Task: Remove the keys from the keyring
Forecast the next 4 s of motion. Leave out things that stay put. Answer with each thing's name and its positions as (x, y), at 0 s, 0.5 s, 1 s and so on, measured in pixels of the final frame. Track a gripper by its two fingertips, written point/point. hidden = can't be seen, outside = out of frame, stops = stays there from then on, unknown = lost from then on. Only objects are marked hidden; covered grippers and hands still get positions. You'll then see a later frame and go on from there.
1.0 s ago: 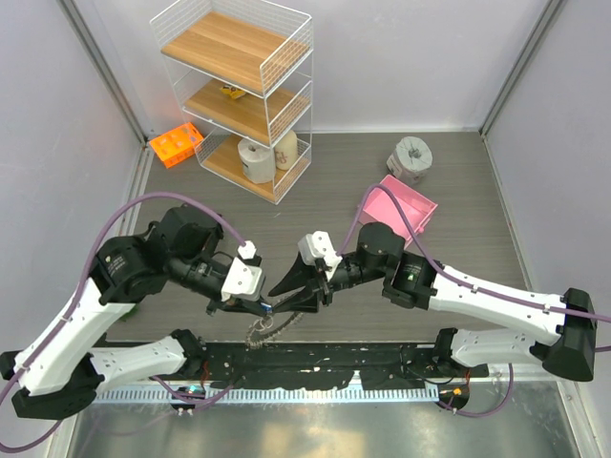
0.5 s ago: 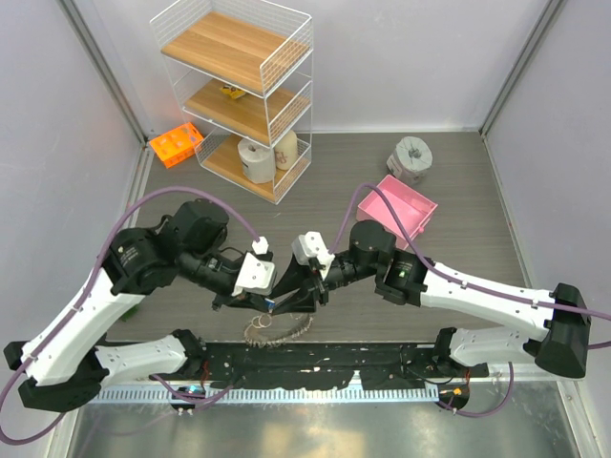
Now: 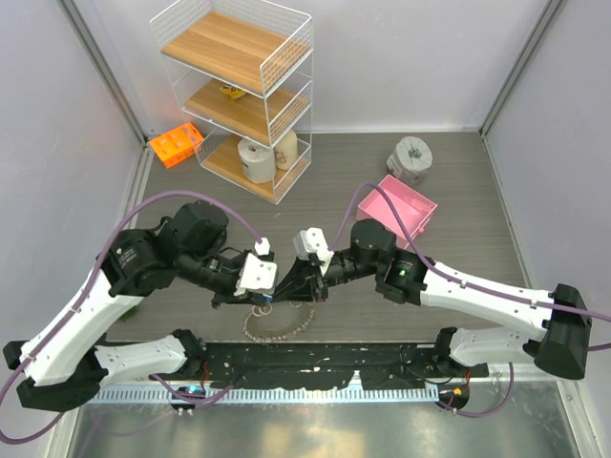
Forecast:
large metal keyring disc: (279, 318) (280, 305) (302, 291) (295, 273) (306, 265) (319, 262) (332, 260) (334, 269) (336, 277)
robot's left gripper: (266, 301)/(266, 302) (266, 278)/(266, 280) (271, 270)/(271, 271) (283, 273)/(283, 274) (274, 266)/(274, 267) (214, 238)/(215, 238) (175, 228)/(210, 225) (182, 237)/(218, 235) (175, 250)/(211, 244)
robot's right gripper: (270, 298)/(270, 298) (279, 276)/(279, 276) (282, 263)/(282, 263) (295, 249)/(295, 249) (313, 239)/(313, 239) (349, 239)/(349, 239) (346, 237)/(346, 237) (337, 236)/(337, 236) (340, 213)/(371, 208)

